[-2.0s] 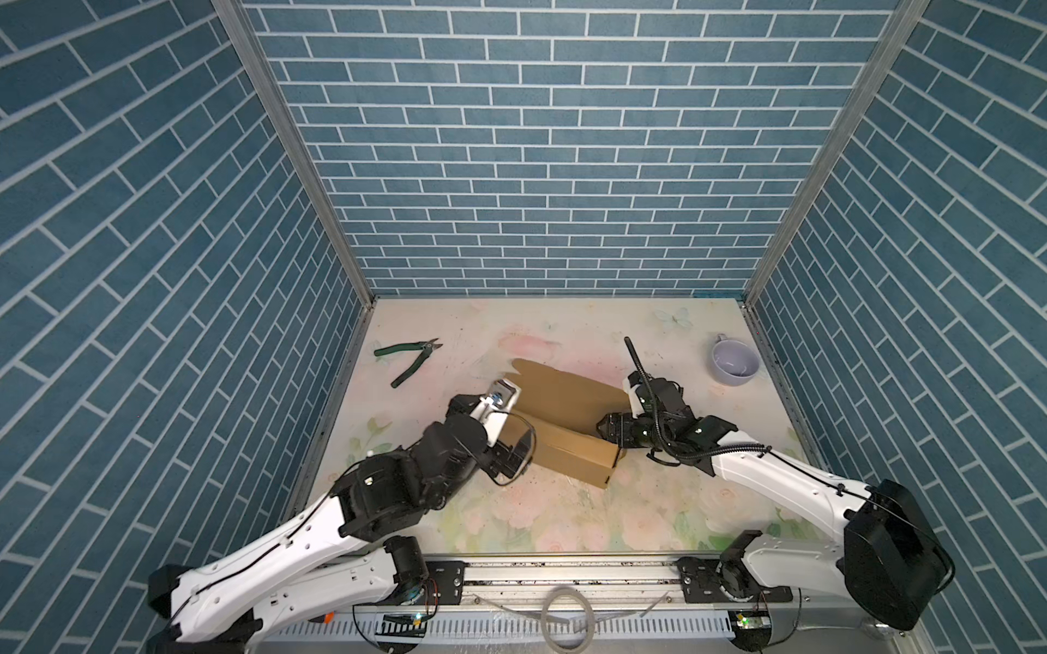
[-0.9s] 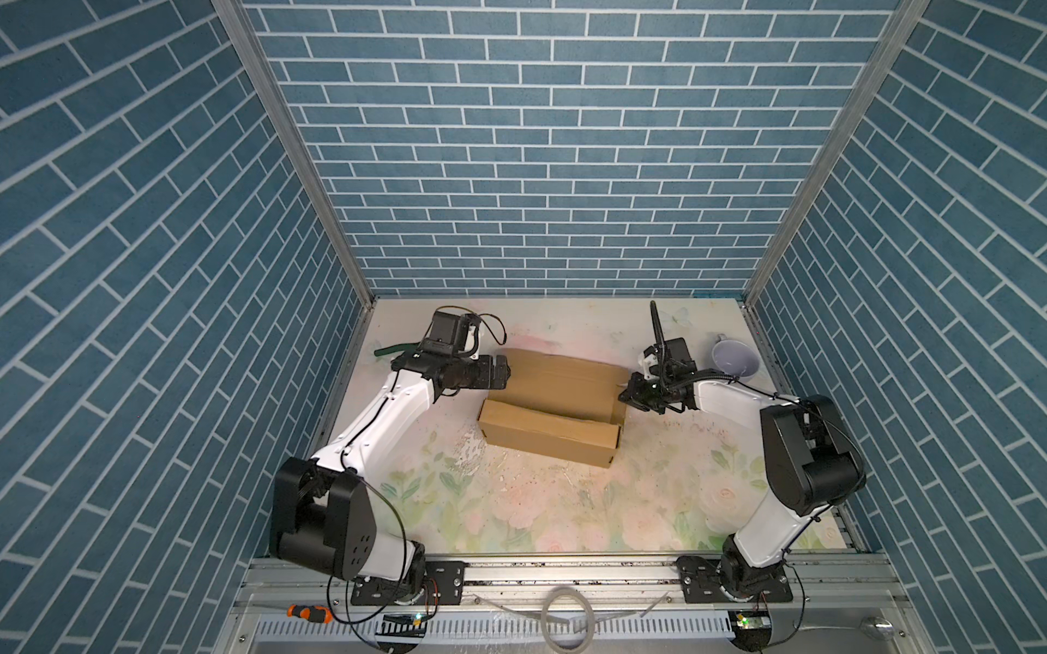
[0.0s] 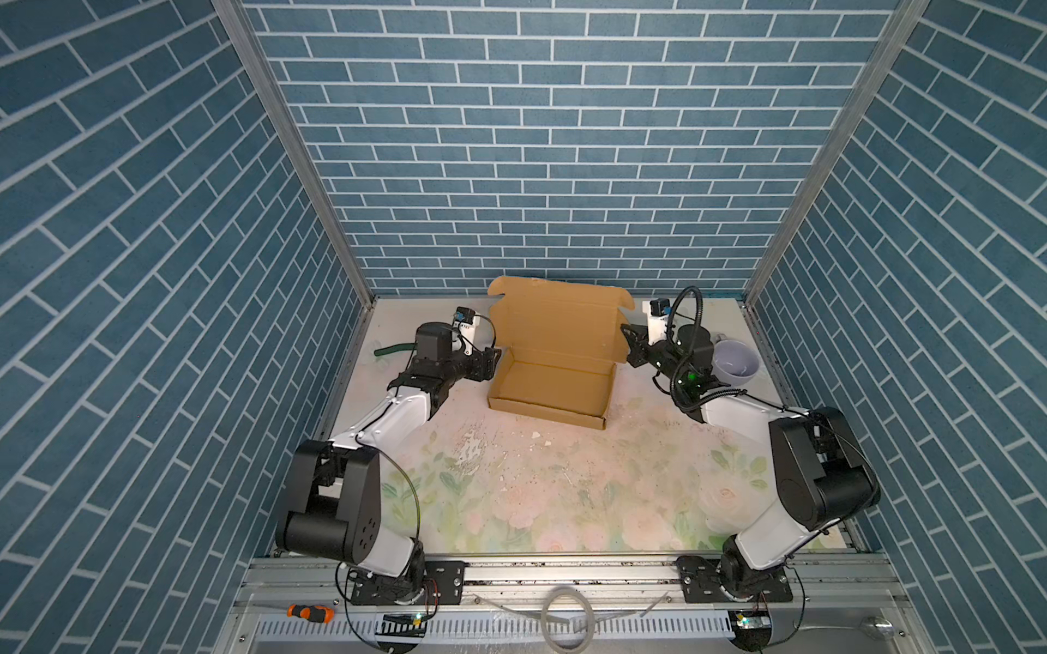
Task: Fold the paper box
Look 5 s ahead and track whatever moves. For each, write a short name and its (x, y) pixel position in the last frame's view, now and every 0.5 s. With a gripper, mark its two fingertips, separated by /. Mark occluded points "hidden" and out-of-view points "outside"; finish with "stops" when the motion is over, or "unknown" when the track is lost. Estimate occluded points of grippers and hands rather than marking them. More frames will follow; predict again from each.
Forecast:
brown cardboard box: (558, 350) (553, 353) (547, 355) (543, 361) (545, 376) (545, 389) (545, 402) (545, 407) (545, 417) (540, 407) (539, 401)
robot's left gripper: (473, 346)/(500, 352) (470, 322)/(497, 328) (488, 315)/(494, 316) (481, 326)/(481, 326) (483, 356)/(483, 356) (482, 373)/(482, 373) (480, 381)/(481, 381) (481, 385)/(482, 385) (482, 397)/(486, 398) (459, 396)/(479, 399) (482, 380)/(502, 385)
robot's right gripper: (622, 326)/(623, 325) (618, 329)/(618, 329) (613, 331)/(613, 331) (599, 338)/(600, 338) (606, 354)/(607, 353) (602, 374)/(604, 374) (612, 393)/(621, 391) (630, 342)/(644, 340) (557, 379)/(571, 377) (557, 402)/(570, 401) (556, 408)/(568, 406)

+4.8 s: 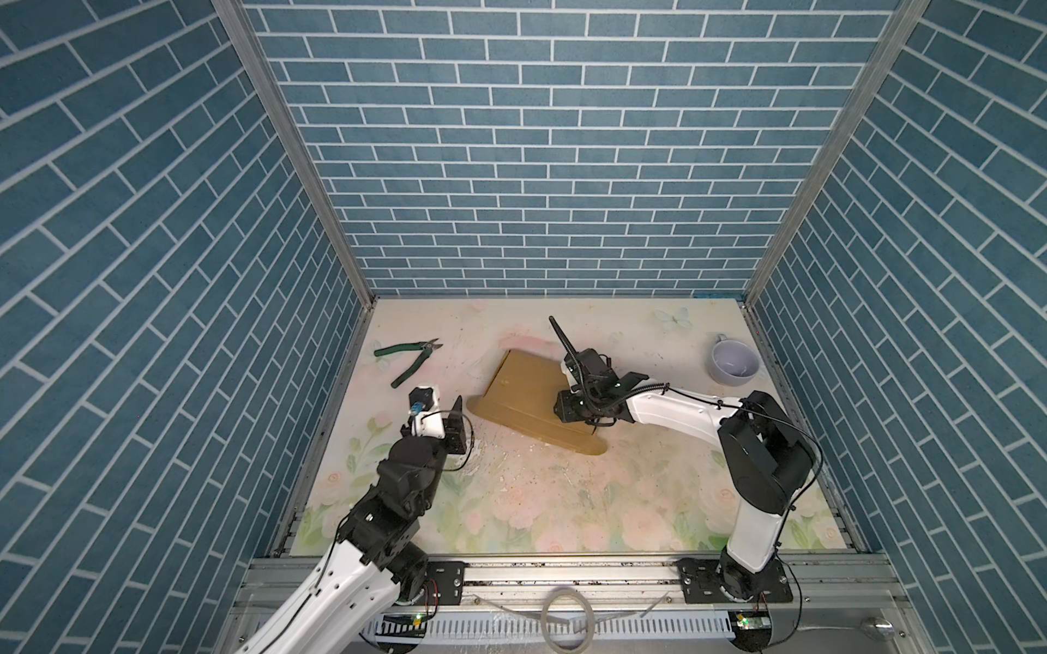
brown cardboard box: (537, 401) (543, 401) (551, 397) stops
robot's left gripper: (441, 396)/(463, 398) (498, 385)/(513, 388) (503, 385)/(517, 388) (503, 387)/(517, 389) (504, 391)/(516, 392) (508, 385)/(519, 386) (510, 391)/(521, 392) (514, 394)/(532, 396) (485, 382)/(508, 381) (504, 386)/(508, 386) (502, 386)/(506, 386)
robot's right gripper: (556, 409)/(568, 408) (565, 408)/(578, 406) (580, 416)/(593, 415) (605, 386)/(613, 386) (607, 380)/(630, 384) (607, 374)/(613, 376) (595, 387)/(614, 393) (604, 387)/(613, 391) (602, 387)/(611, 390) (601, 386)/(611, 390) (599, 400)/(619, 416)

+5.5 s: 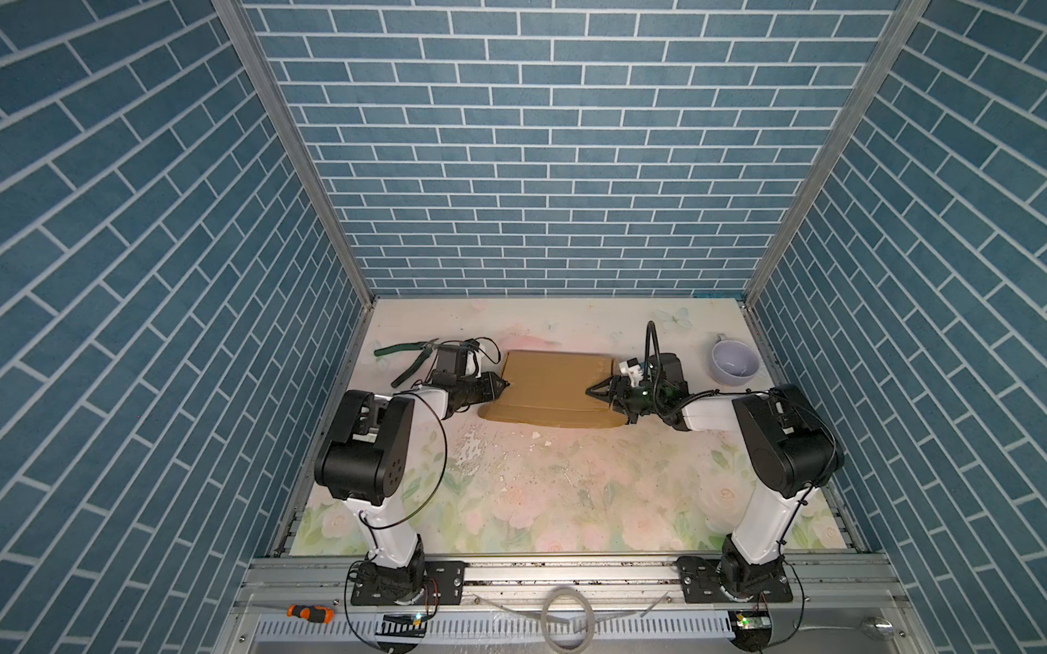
brown cardboard box: (556, 387) (556, 373) (569, 370) (571, 372) (578, 374) (563, 385) (561, 402) (562, 412) (569, 409) stops
robot's left gripper: (496, 387)/(506, 384) (458, 337)/(495, 338) (527, 350)/(552, 394) (560, 383)/(554, 419) (564, 375)/(560, 393) (555, 379)/(553, 397) (547, 391)/(547, 413) (549, 406)/(549, 426) (558, 397)/(557, 416) (563, 395)/(561, 417) (563, 386)/(560, 423)
robot's right gripper: (586, 392)/(595, 406) (592, 379)/(595, 393) (608, 370)/(610, 386) (613, 372)/(614, 390) (616, 378)/(617, 402) (630, 372)/(630, 404) (647, 376)/(651, 406) (647, 385)/(655, 413) (648, 389)/(657, 416) (652, 392)/(667, 416) (654, 391)/(671, 413)

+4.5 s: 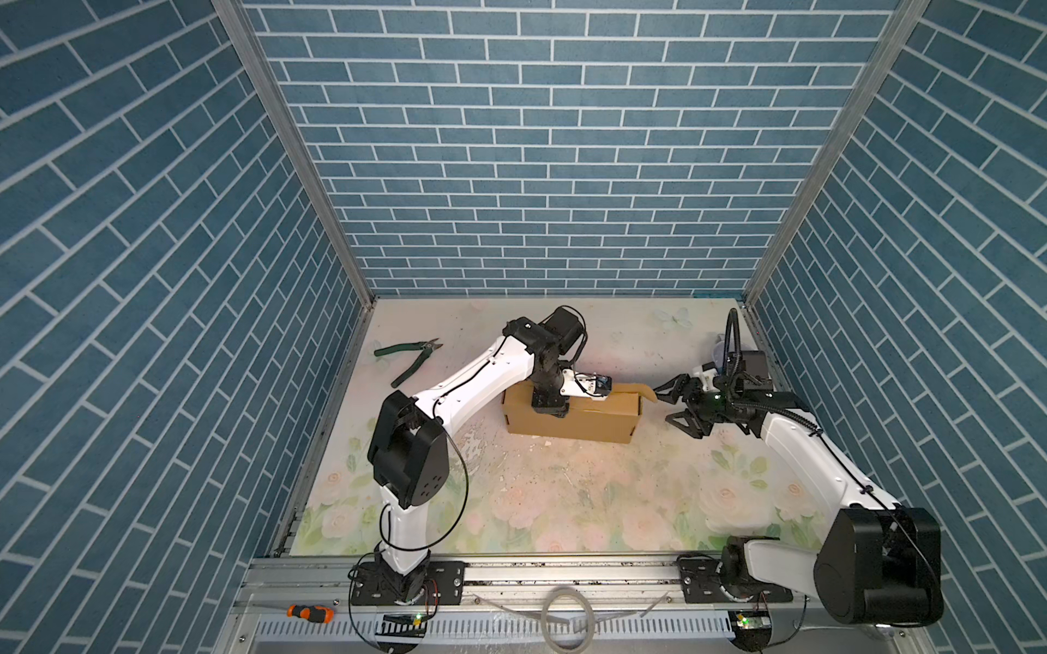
robot's left gripper: (563, 395)/(561, 416) (563, 386)/(561, 422) (565, 373)/(563, 416) (565, 370)/(563, 413) (564, 370)/(562, 413) (565, 370)/(563, 412) (564, 372)/(563, 413) (562, 378)/(561, 416) (564, 378)/(564, 410) (565, 364)/(567, 407) (558, 344)/(566, 388)
robot's right gripper: (652, 393)/(666, 417) (654, 391)/(671, 413) (655, 390)/(672, 412) (656, 389)/(674, 410) (670, 370)/(688, 378) (651, 384)/(668, 380) (645, 391)/(655, 388) (643, 390)/(644, 390) stops

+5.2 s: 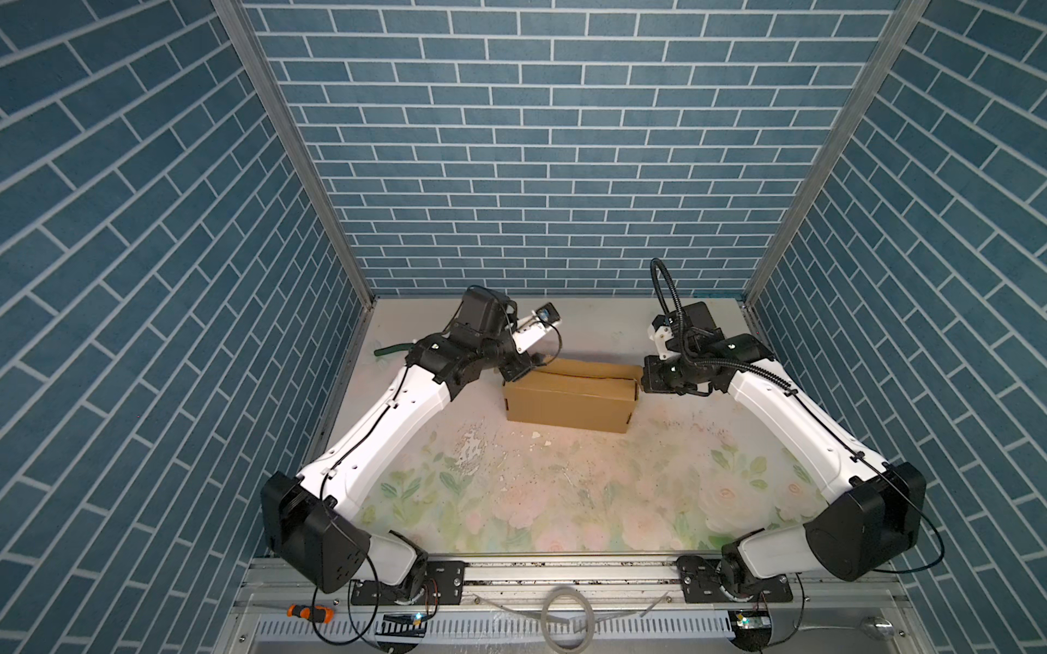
robot's left gripper: (526, 331)/(542, 355) (490, 344)/(508, 352) (502, 358)/(506, 360) (504, 359)/(507, 360) (507, 363)/(507, 363) (508, 364)/(509, 364) stops

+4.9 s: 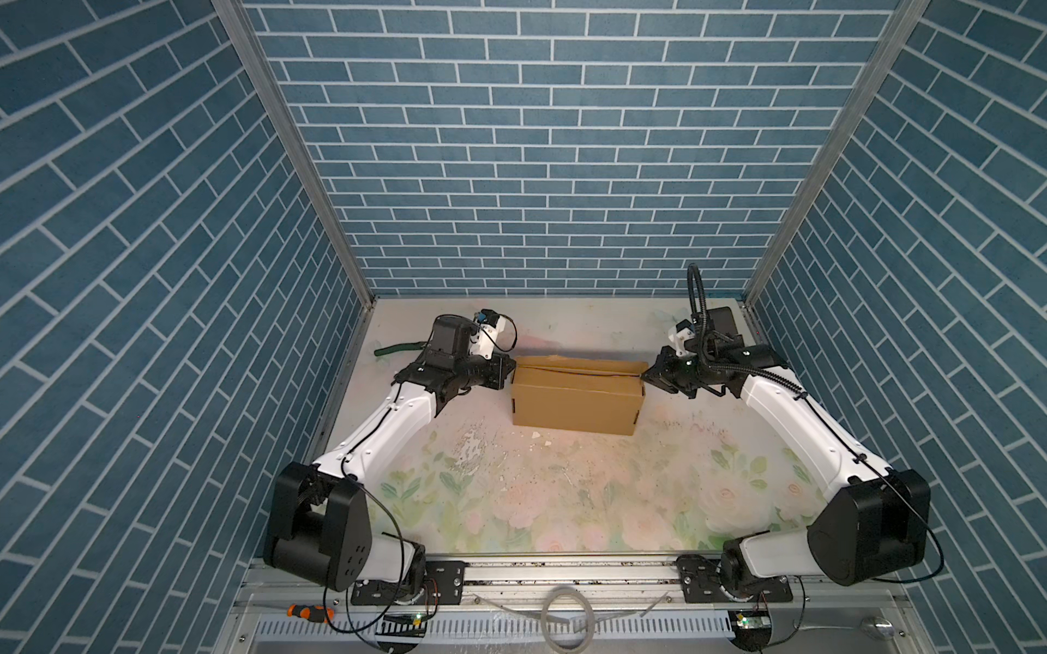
robot's right gripper: (642, 377)/(643, 378) (651, 388)/(656, 390) (650, 381)/(659, 384) (651, 385)/(652, 385) (643, 379)/(644, 379) (642, 382)/(643, 382) (645, 389)/(647, 390) (644, 381)/(661, 384) (654, 390)/(660, 390) (652, 389)/(652, 389) (644, 377)/(645, 377)

